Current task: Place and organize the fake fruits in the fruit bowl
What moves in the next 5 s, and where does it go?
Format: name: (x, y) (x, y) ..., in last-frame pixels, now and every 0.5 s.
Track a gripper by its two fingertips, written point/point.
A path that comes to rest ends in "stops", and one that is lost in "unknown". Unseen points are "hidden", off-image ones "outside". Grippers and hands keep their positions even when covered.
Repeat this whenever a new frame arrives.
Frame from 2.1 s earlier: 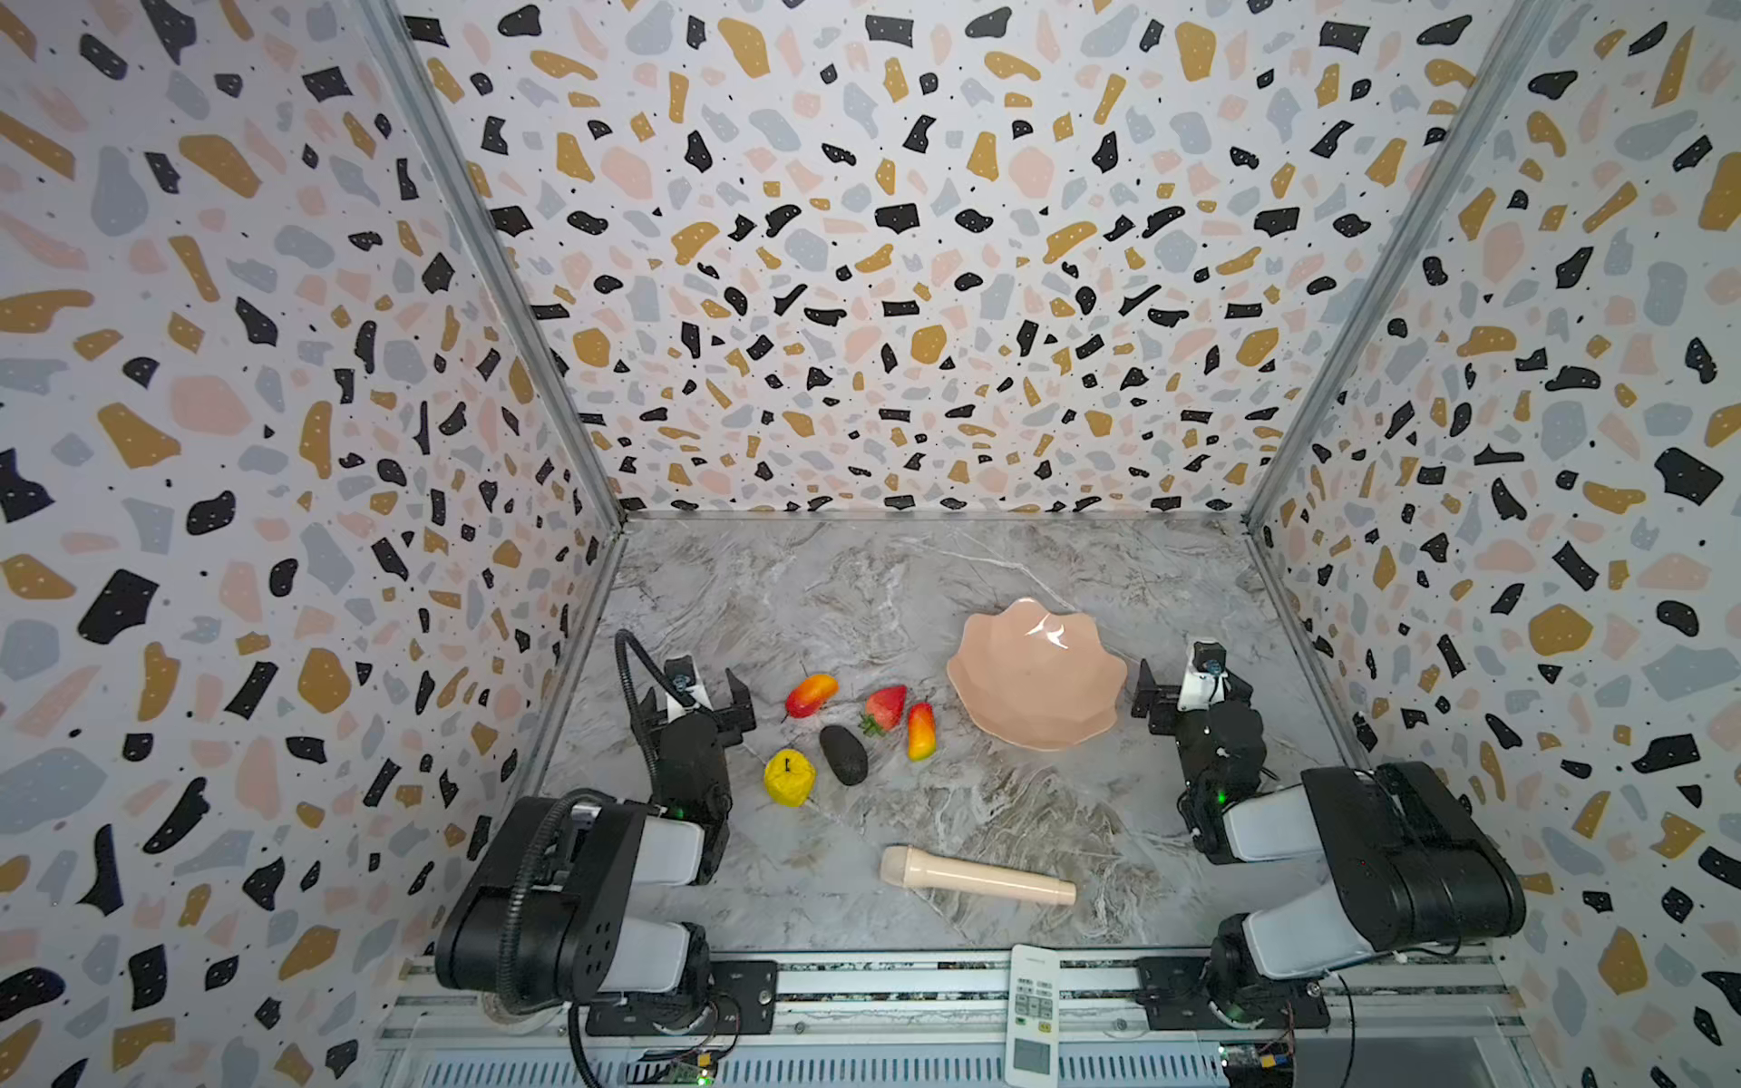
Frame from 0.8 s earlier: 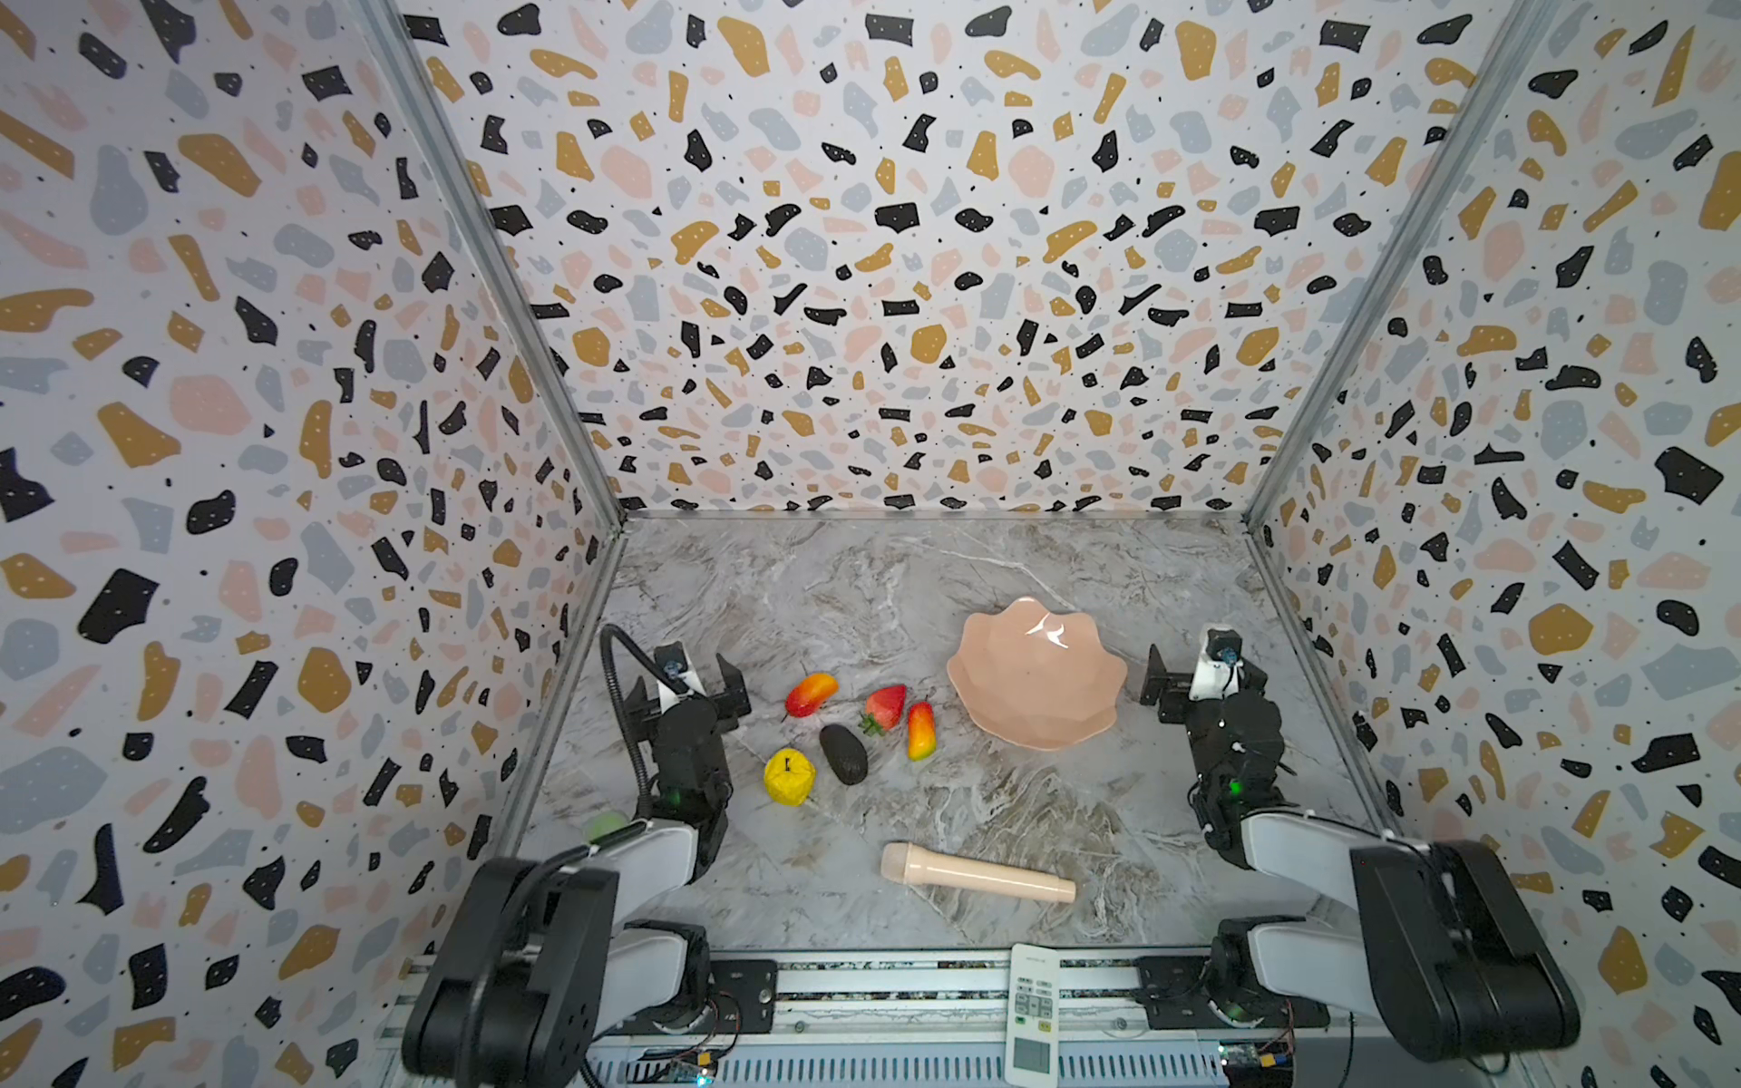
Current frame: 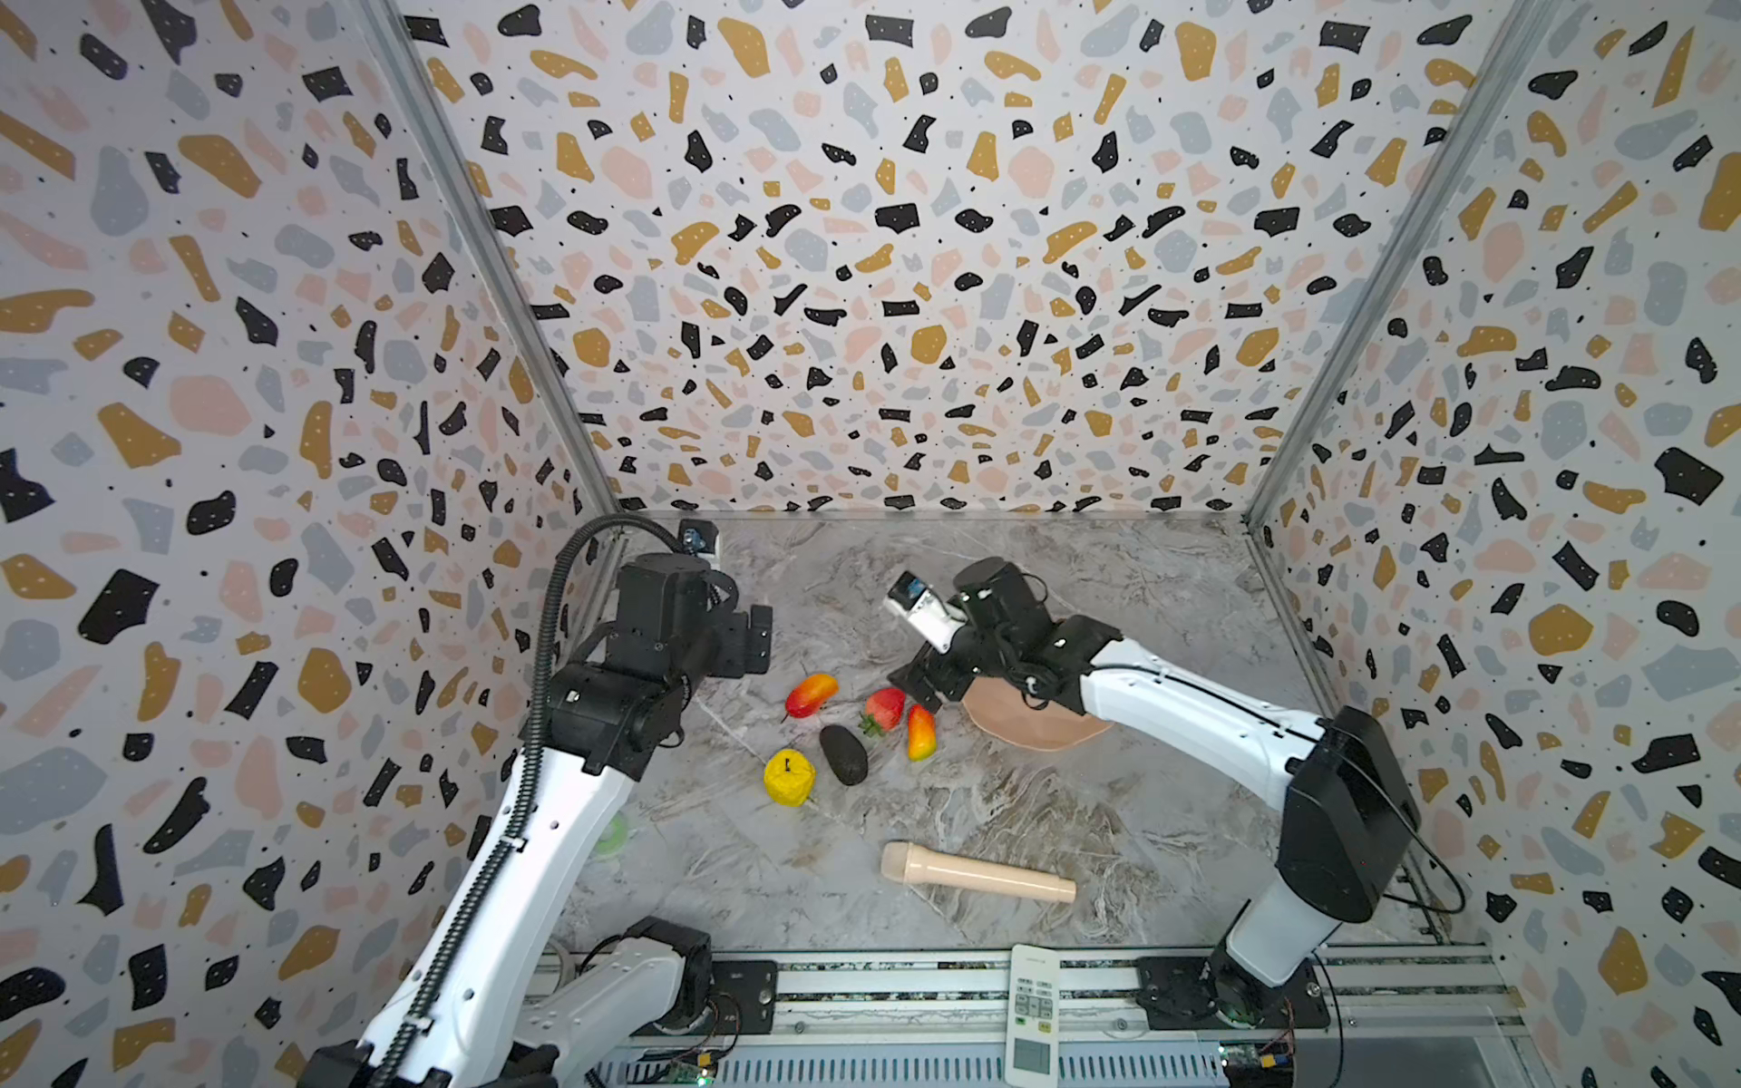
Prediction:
dark avocado: (843, 753) (843, 753) (843, 753) (843, 753) (835, 748) (835, 748) (835, 748) (910, 646) (976, 637) (1031, 650) hidden
right gripper: (892, 677)/(928, 639) (824, 764)/(856, 719) (822, 762)/(854, 724) (813, 751)/(849, 718) (813, 737)/(854, 713) (811, 743)/(849, 718) (808, 745)/(843, 721) (899, 664)/(925, 632) (965, 651)/(993, 625) (1017, 656)/(1050, 636) (1026, 666)/(1057, 647)

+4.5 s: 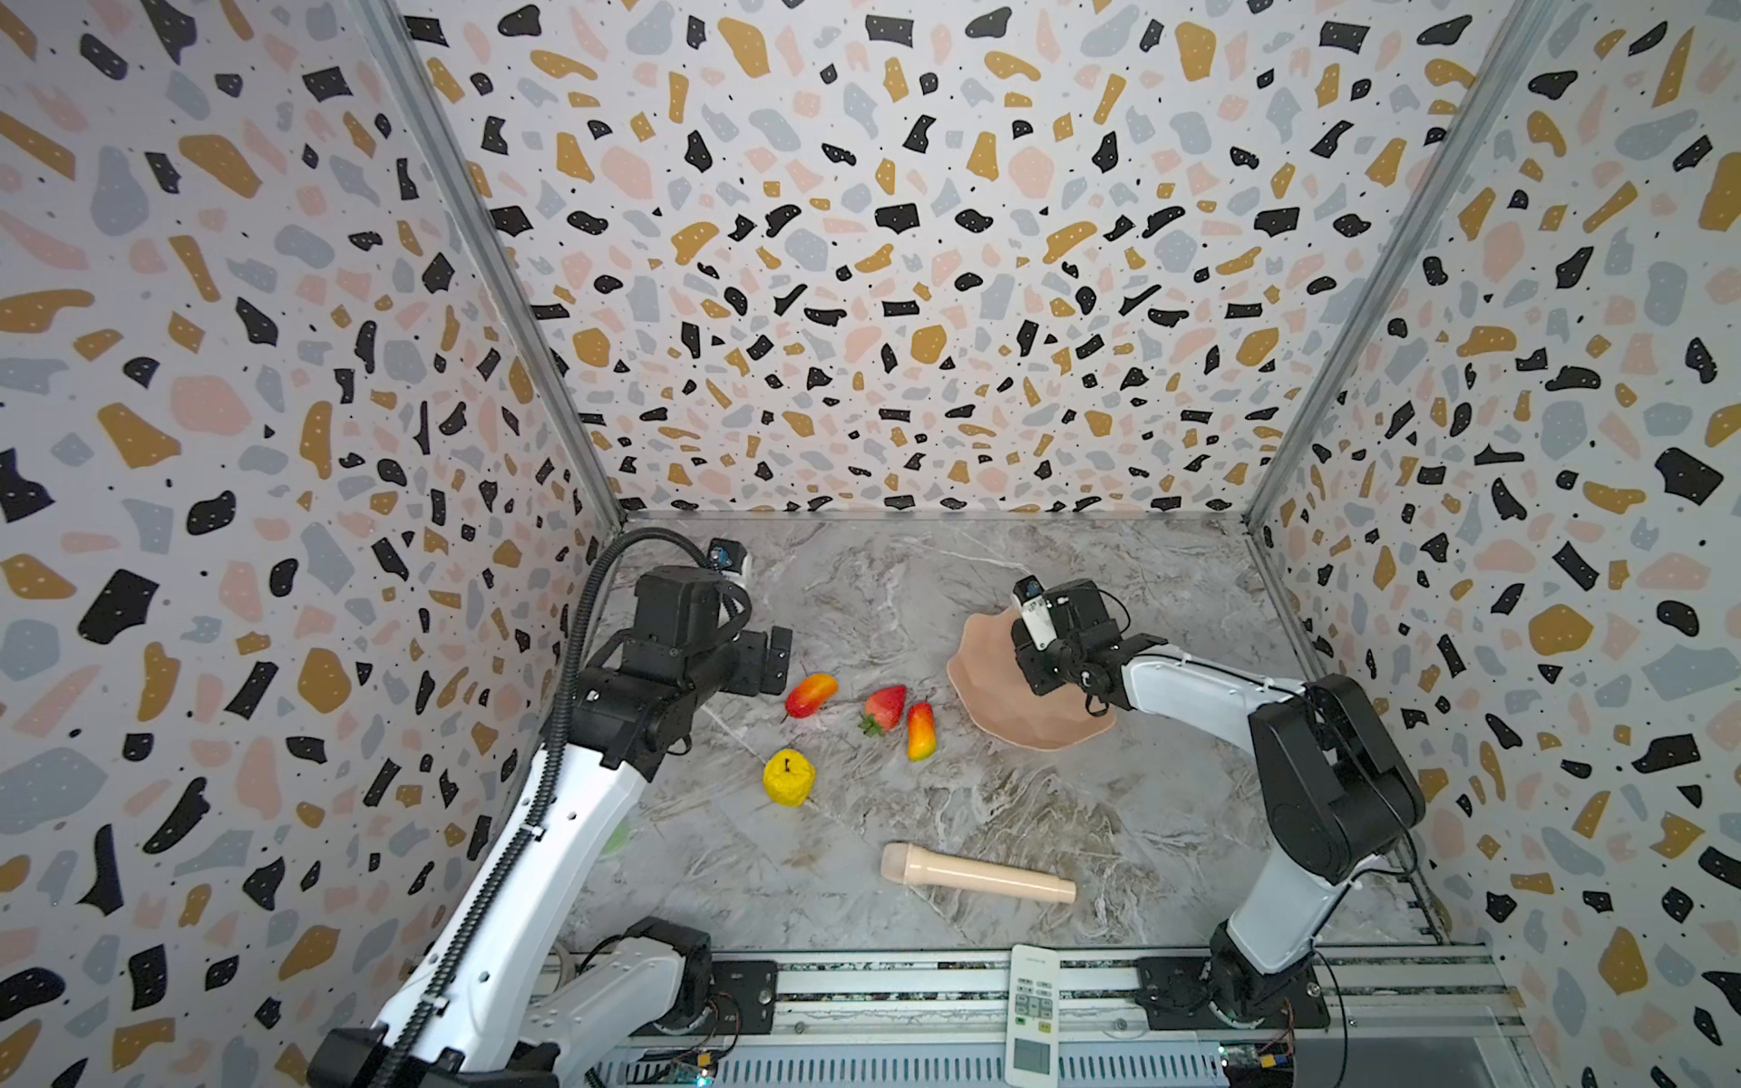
right gripper: (1017, 656)/(1050, 636) (1026, 666)/(1057, 647) (1034, 677)/(1064, 658) (987, 662)/(1037, 639) (876, 683)/(917, 650) (839, 705)/(894, 675) (835, 720)/(892, 688) (830, 719)/(890, 688) (825, 721)/(881, 689) (840, 721)/(877, 695) (908, 684)/(941, 665)

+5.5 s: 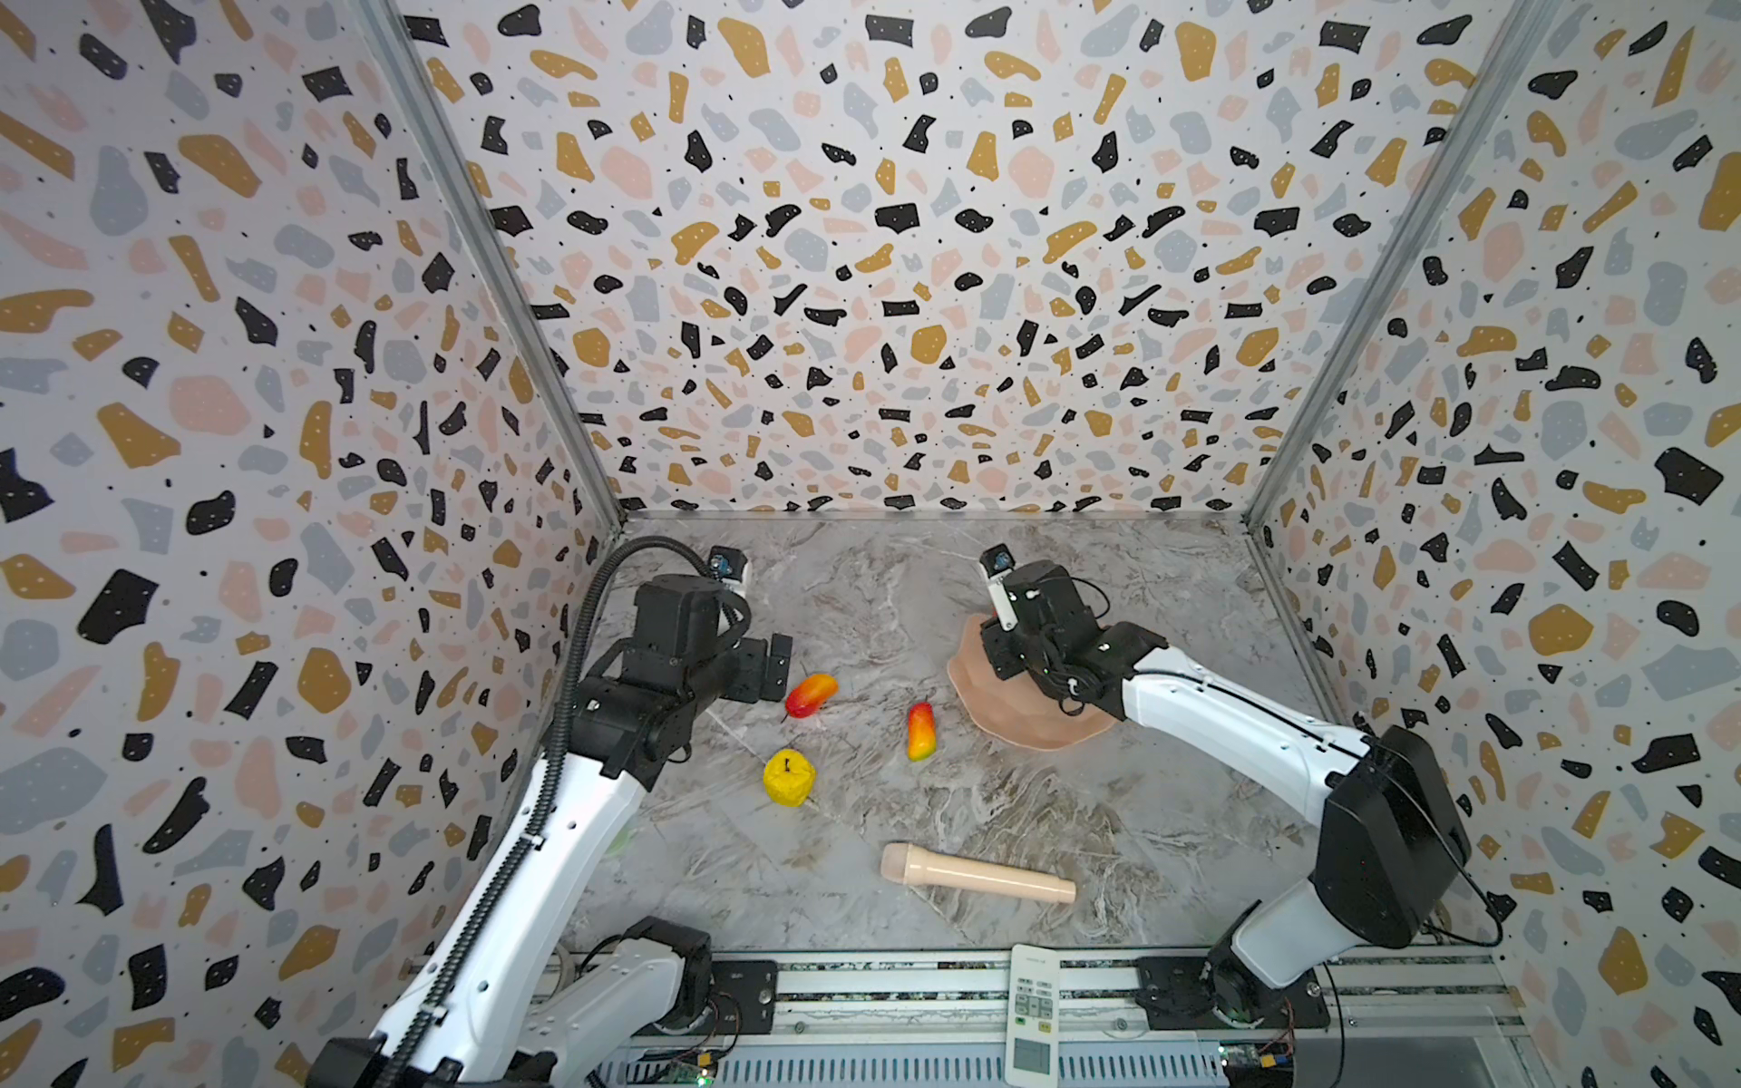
yellow apple: (789, 778) (789, 778) (789, 778) (789, 778) (789, 778) (789, 778) (789, 778) (791, 776) (803, 768) (814, 760) (830, 740)
right gripper: (987, 639)/(1023, 626) (1015, 651)/(1050, 638) (1042, 663)/(1077, 651) (1045, 679)/(1080, 665) (952, 712)/(987, 686) (859, 745)/(894, 707) (797, 775)/(835, 731) (768, 795)/(808, 749) (783, 787)/(819, 743) (799, 779)/(831, 737) (854, 748)/(885, 710)

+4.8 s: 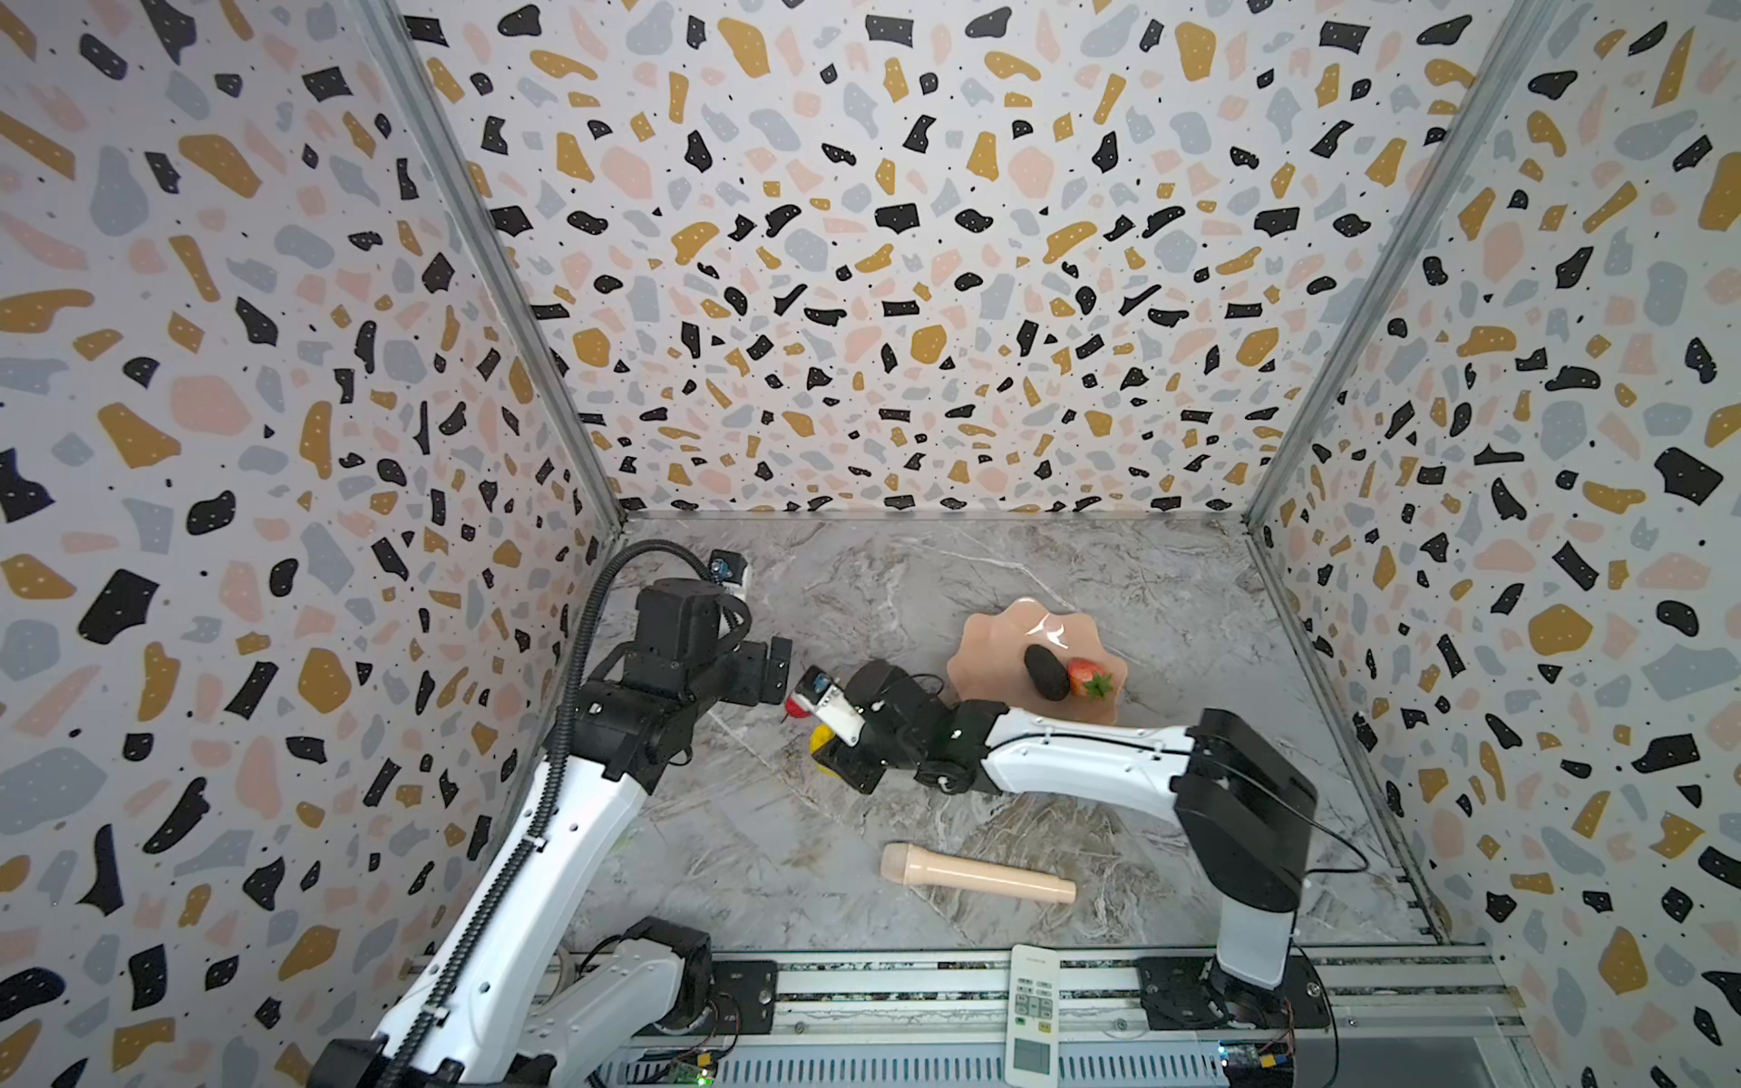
yellow apple: (830, 740) hidden hidden hidden hidden hidden hidden (1026, 691) stops
right gripper: (816, 759)/(846, 718) (897, 735)/(931, 701) (977, 712)/(1015, 683) (1030, 697)/(1071, 672) (1027, 701)/(1067, 674) (985, 714)/(1025, 683) (929, 731)/(968, 694) (880, 750)/(924, 709) (870, 748)/(923, 713) (878, 741)/(927, 713) (884, 743)/(929, 715)

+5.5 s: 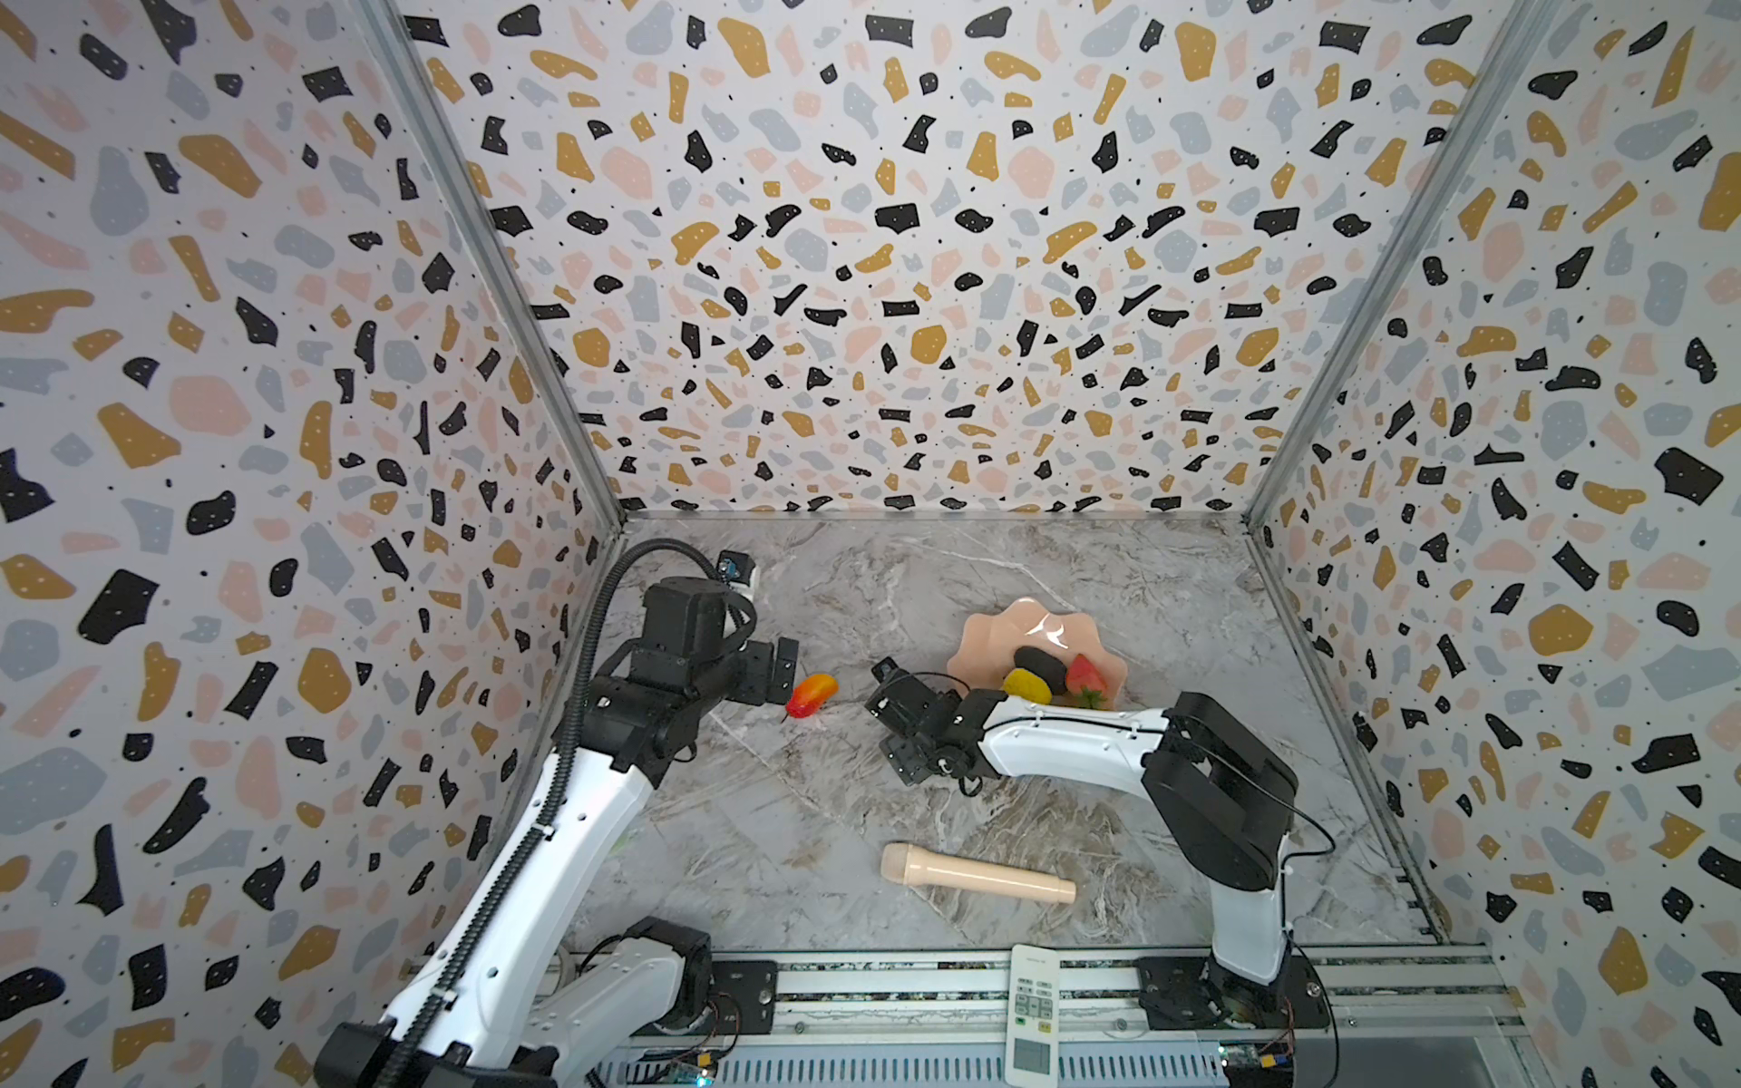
right gripper: (887, 748)/(930, 718) (882, 739)/(922, 714) (877, 728)/(913, 708) (915, 684)/(944, 662) (973, 661)/(1000, 638) (977, 654)/(1008, 641) (975, 642)/(1008, 639) (976, 639)/(1011, 640) (957, 644)/(1005, 641) (862, 676)/(899, 639) (824, 704)/(826, 655)

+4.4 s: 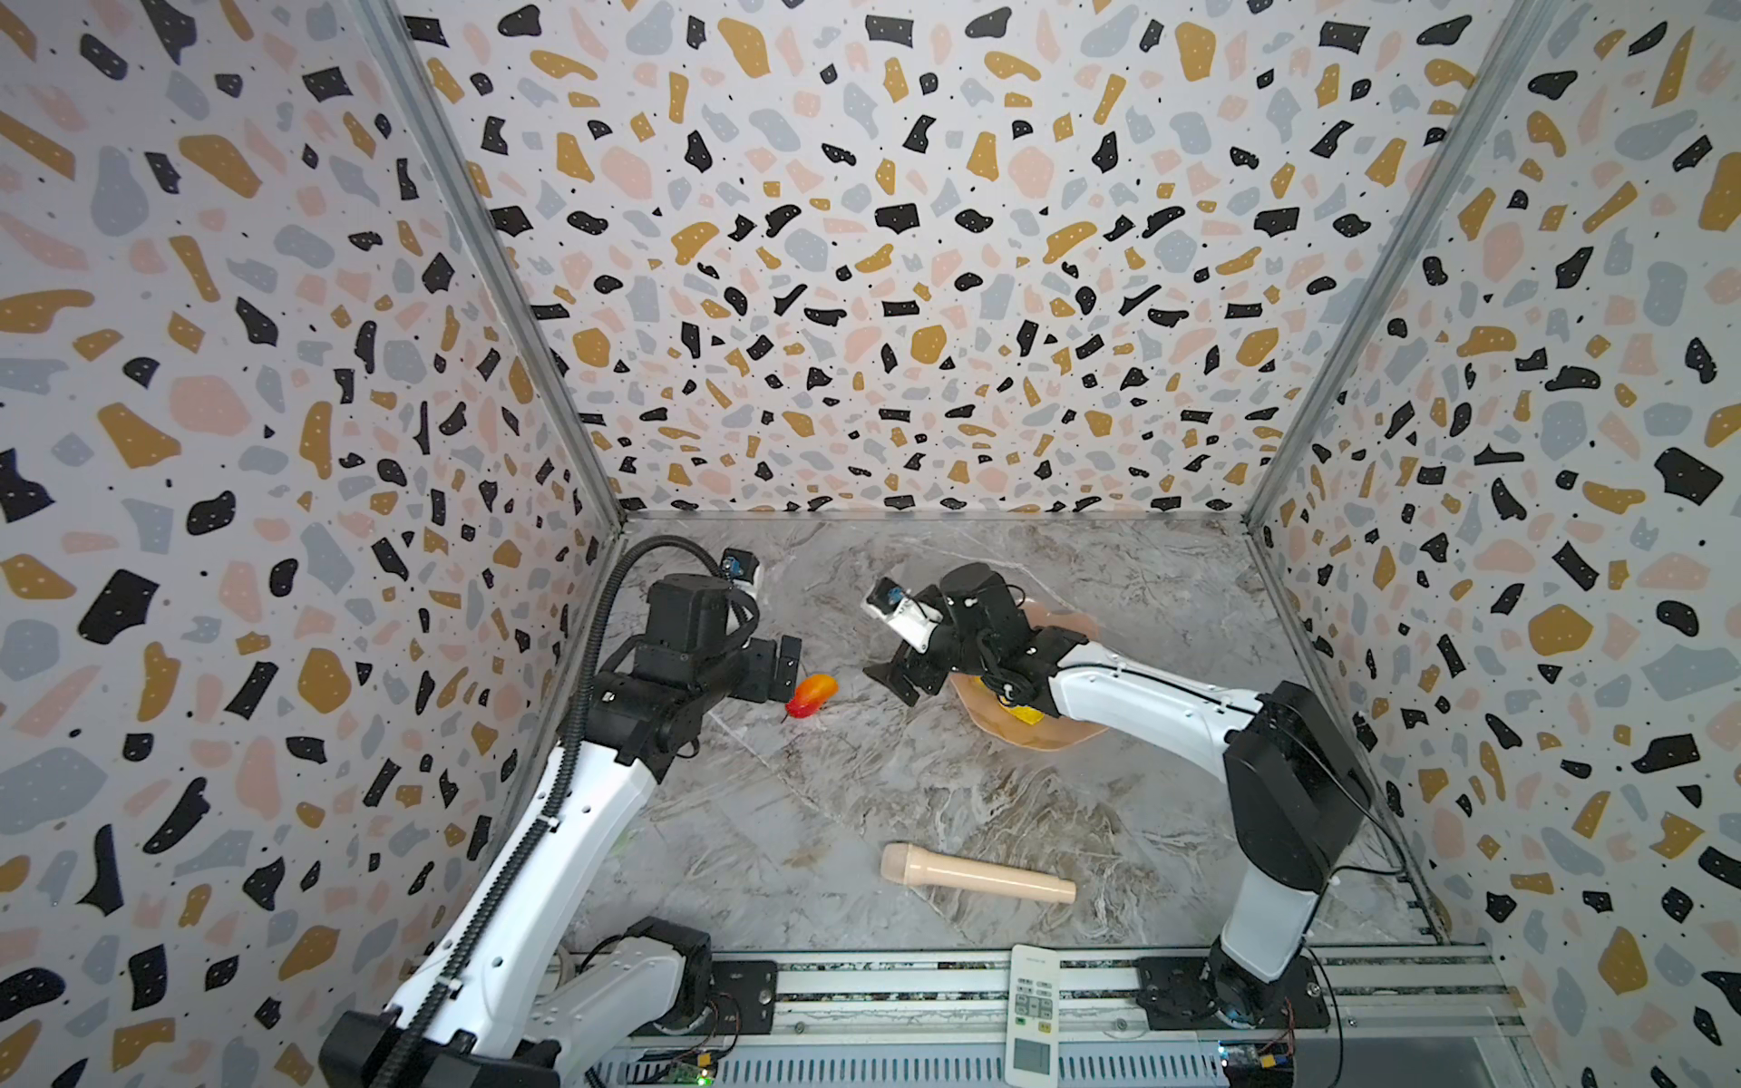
red-yellow mango: (811, 694) (811, 694) (809, 694) (830, 698) (960, 684) (1023, 706) (1031, 719) stops
left gripper: (748, 645)/(794, 645) (741, 646)/(787, 646) (737, 647)/(783, 647) (737, 647)/(783, 647) (739, 645)/(786, 645) (742, 645)/(788, 645) (743, 645)/(789, 645) (703, 639)/(773, 635) (651, 660)/(739, 645) (629, 694)/(706, 667) (634, 696)/(713, 672)
right gripper: (868, 672)/(909, 636) (829, 700)/(836, 652) (804, 714)/(800, 668) (820, 715)/(822, 679) (947, 700)/(958, 665) (1011, 718)/(1025, 687) (1016, 724)/(1036, 691) (1055, 697)/(1105, 668) (1113, 670)/(1191, 658) (1136, 674)/(1217, 675) (1145, 669)/(1227, 675)

